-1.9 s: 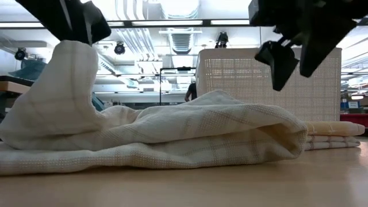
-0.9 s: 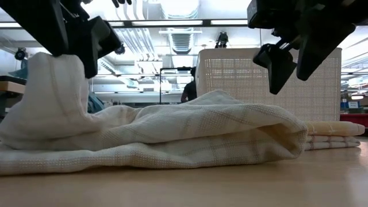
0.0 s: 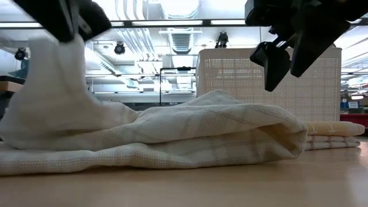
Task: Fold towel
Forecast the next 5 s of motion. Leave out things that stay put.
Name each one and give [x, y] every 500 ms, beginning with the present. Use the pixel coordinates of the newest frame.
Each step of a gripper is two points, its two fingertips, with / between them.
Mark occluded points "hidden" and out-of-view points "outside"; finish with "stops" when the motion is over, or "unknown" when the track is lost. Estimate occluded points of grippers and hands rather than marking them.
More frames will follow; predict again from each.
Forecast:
cream plaid towel: [135, 129] [118, 121] [128, 130] [138, 139] [138, 139] [138, 139] [139, 139] [141, 140] [141, 140] [141, 140] [151, 136]
robot's left gripper: [74, 55]/[74, 55] outside outside outside outside [39, 107]/[48, 106] [25, 117]/[26, 117] outside outside [32, 102]/[36, 103] [33, 103]/[37, 104]
robot's right gripper: [290, 78]/[266, 90] [282, 72]/[260, 85] [285, 67]/[262, 83] [298, 63]/[269, 81] [263, 63]/[243, 74] [263, 63]/[243, 74] [263, 63]/[243, 74] [257, 62]/[241, 74] [220, 66]/[221, 77] [211, 112]/[216, 118] [204, 105]/[205, 106]

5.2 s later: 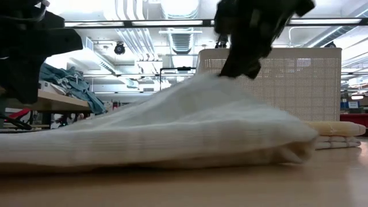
cream plaid towel: [161, 133] [194, 129] [207, 130] [205, 132] [194, 131] [178, 129] [171, 129] [164, 129] [167, 130] [176, 131] [180, 129]
robot's left gripper: [33, 104]/[37, 104] [43, 110]/[46, 110] outside outside outside/[5, 163] [11, 93]/[11, 93] [39, 90]/[39, 90] [41, 71]/[41, 71] [34, 103]/[35, 103] [59, 101]/[59, 101] [101, 60]/[102, 60]
robot's right gripper: [218, 83]/[218, 83] [272, 63]/[272, 64] [271, 58]/[265, 64] [270, 69]/[261, 75] [266, 66]/[256, 73] [255, 58]/[245, 66] [239, 54]/[232, 60] [220, 61]/[212, 67] [183, 82]/[178, 86] [154, 100]/[152, 104] [144, 86]/[137, 92]

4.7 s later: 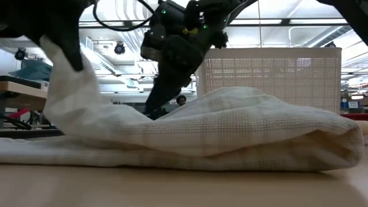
cream plaid towel: [179, 131] [181, 128] [181, 125] [180, 123] [180, 121] [174, 118] [174, 117] [164, 103] [166, 107] [151, 114] [135, 122]
robot's left gripper: [81, 77]/[82, 76] [106, 57]/[106, 57] [105, 47]/[105, 46] [108, 37]/[108, 36] [112, 32]/[112, 31] [89, 23]/[89, 23] [96, 13]/[96, 13] outside outside [18, 19]/[18, 19] [0, 53]/[1, 53]
robot's right gripper: [148, 105]/[147, 110] [134, 67]/[126, 72] [130, 77]/[125, 81] [117, 110]/[113, 114] [119, 94]/[113, 99] [126, 95]/[126, 95] [121, 97]/[114, 104] [127, 98]/[114, 109] [139, 97]/[139, 98] [142, 85]/[142, 85] [145, 110]/[145, 110]

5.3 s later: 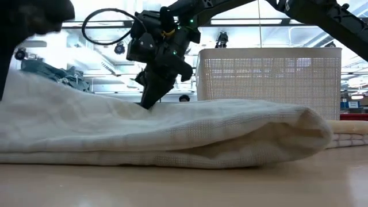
cream plaid towel: [135, 130] [140, 133] [145, 136] [149, 139] [122, 141] [95, 142] [90, 143] [96, 152] [97, 154] [93, 156] [111, 146]
robot's left gripper: outside outside/[5, 123] outside [64, 106]/[86, 98] [88, 154]/[103, 155] [69, 102]/[73, 104] [117, 122]/[123, 122] [139, 151]/[143, 152] [148, 145]/[153, 146] [157, 139]/[162, 139] [105, 107]/[109, 104]
robot's right gripper: [144, 111]/[144, 111] [148, 117]/[146, 117] [153, 110]/[151, 109] [212, 73]/[205, 83] [255, 48]/[250, 54] [266, 75]/[265, 75] [241, 68]/[241, 68] [258, 64]/[258, 64] [246, 132]/[223, 122] [221, 165]/[191, 145] [206, 150]/[204, 149]

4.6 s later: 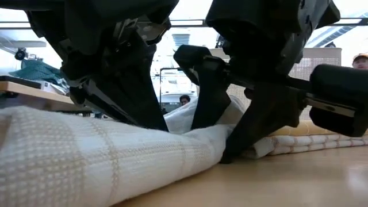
cream plaid towel: [92, 156] [116, 143] [113, 131] [103, 119] [94, 107] [78, 106] [70, 115] [83, 115] [101, 98] [113, 84] [114, 79]
robot's left gripper: [158, 139]/[163, 138] [78, 108]/[81, 106] [63, 143]/[67, 142] [106, 125]/[110, 119] [76, 57]/[78, 45] [64, 2]/outside [89, 33]/[92, 22] [54, 108]/[60, 106] [53, 78]/[59, 77] [53, 32]/[58, 29] [79, 114]/[84, 112]
robot's right gripper: [217, 169]/[191, 150] [212, 137]/[211, 136] [251, 25]/[251, 25] outside [137, 49]/[136, 50] [124, 100]/[124, 100] [115, 86]/[115, 86] [131, 88]/[131, 88] [129, 48]/[129, 48] [151, 31]/[151, 31] outside

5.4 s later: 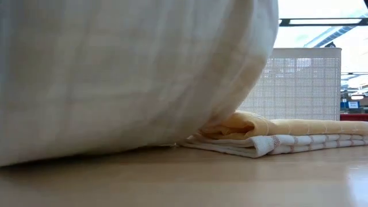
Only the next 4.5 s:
cream plaid towel: [115, 75] [152, 112] [155, 124] [141, 119] [116, 121] [94, 127] [91, 130] [92, 131] [91, 131] [87, 130]
robot's left gripper: [97, 147]/[100, 146] [144, 124]/[145, 123] [146, 87]/[146, 87] [122, 98]/[129, 91] [102, 46]/[107, 37] [97, 24]/[99, 18] [90, 141]/[94, 140] [49, 111]/[52, 110] [115, 106]/[119, 104] [86, 152]/[90, 149]
robot's right gripper: outside outside outside [176, 26]/[175, 26] [141, 55]/[141, 55] [122, 97]/[122, 97] [136, 96]/[131, 94] [185, 78]/[177, 89] [191, 108]/[187, 119] [161, 81]/[159, 94]

